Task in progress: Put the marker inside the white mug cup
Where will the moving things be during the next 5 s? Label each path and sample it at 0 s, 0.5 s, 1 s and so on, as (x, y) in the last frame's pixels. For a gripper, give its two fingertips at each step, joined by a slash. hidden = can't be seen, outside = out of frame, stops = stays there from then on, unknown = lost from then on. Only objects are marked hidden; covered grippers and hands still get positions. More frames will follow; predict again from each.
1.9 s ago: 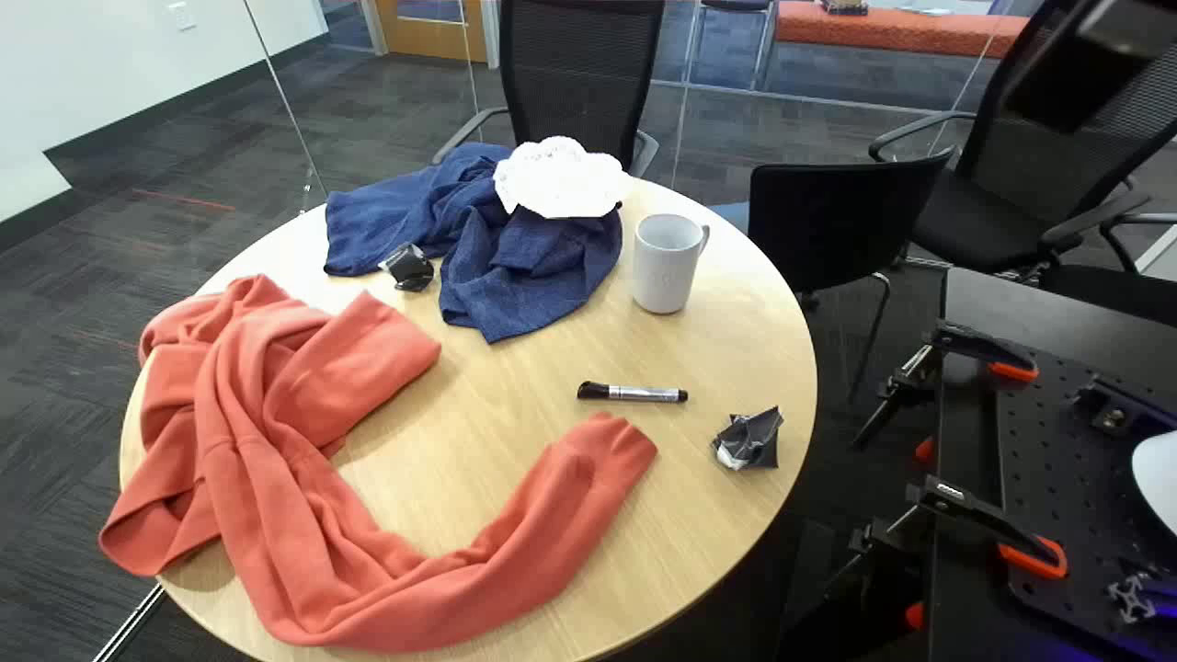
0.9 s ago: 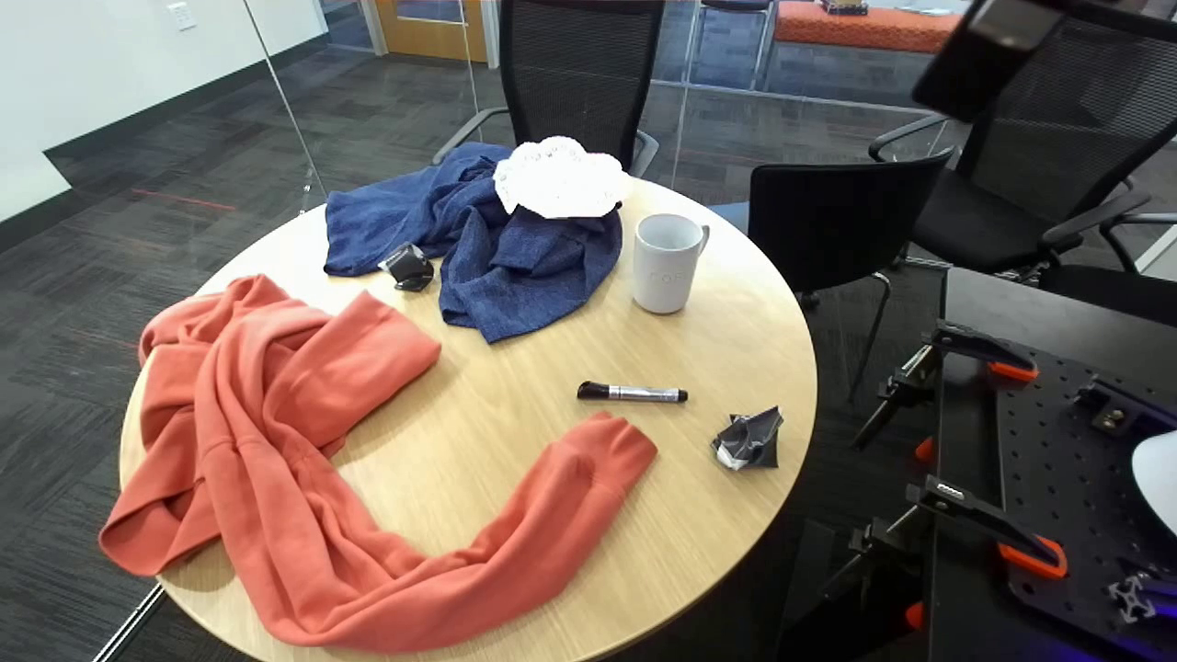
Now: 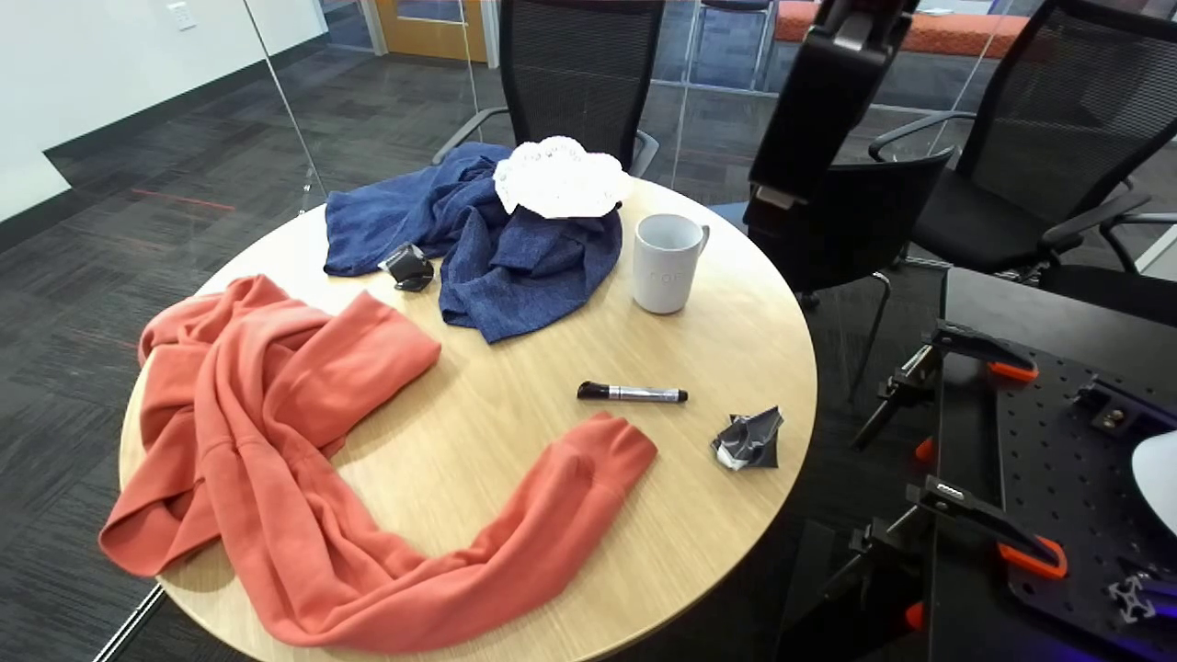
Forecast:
gripper: (804, 128)/(762, 217) (802, 138)/(760, 226) (743, 192)/(719, 271) (694, 250)/(678, 324) (661, 284)/(644, 351) (651, 304)/(630, 362) (653, 315)/(634, 373) (641, 324)/(623, 381) (635, 341)/(619, 398) (635, 351)/(619, 406) (632, 370)/(624, 396)

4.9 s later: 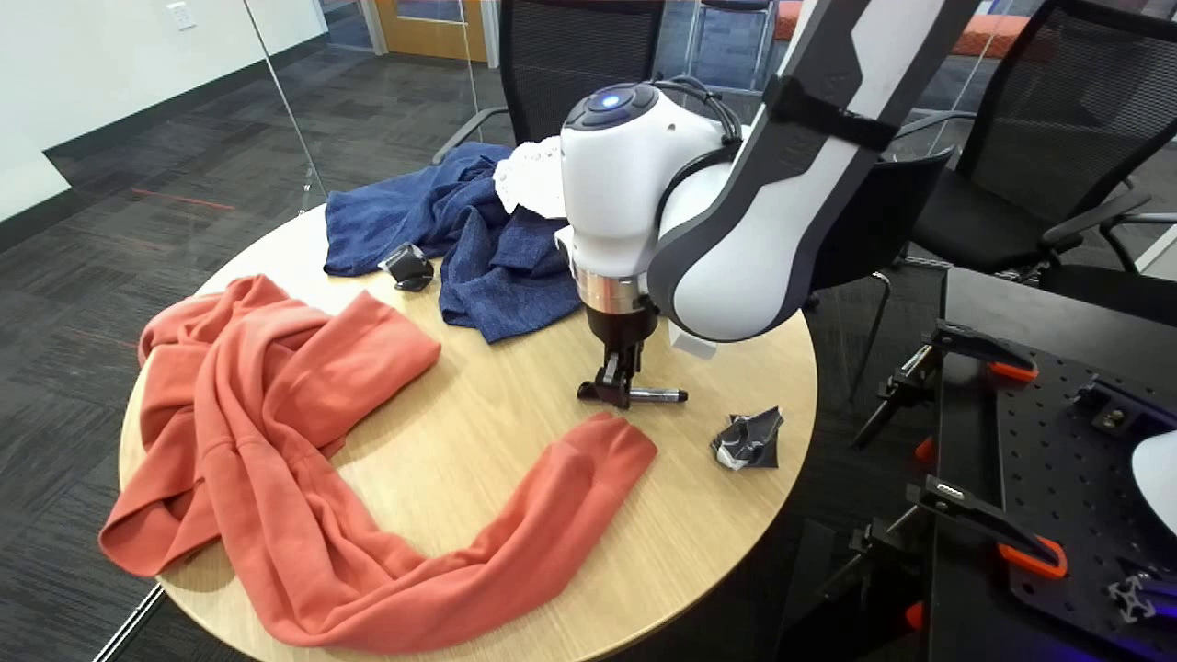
black and silver marker: (633, 392) (614, 366) (596, 340) (582, 307) (589, 255) (596, 239) (589, 234) (584, 191) hidden hidden hidden
gripper: (633, 366)/(623, 400) (627, 378)/(624, 389) (599, 356)/(595, 367) (575, 296)/(568, 307) (584, 236)/(576, 247) (591, 226)/(582, 237) (584, 222)/(574, 232) (583, 175)/(570, 183) (584, 144)/(570, 151) (602, 129)/(587, 134) (623, 111)/(608, 115)

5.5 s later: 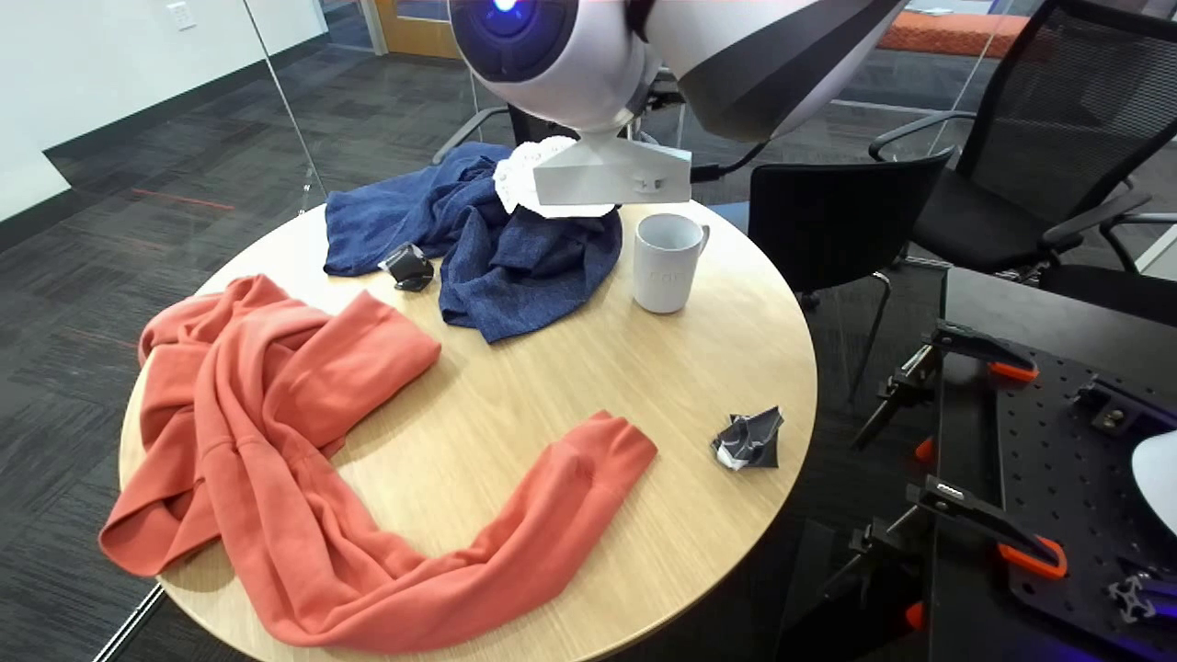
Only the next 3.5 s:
black and silver marker: hidden (650, 144) (664, 175) (671, 202) hidden hidden hidden hidden
gripper: (641, 107)/(626, 108) (660, 120)/(646, 120) (674, 142)/(660, 142) (680, 168)/(667, 168) (685, 192)/(672, 193) (695, 211)/(670, 211) (700, 193)/(640, 187) (697, 152)/(630, 141)

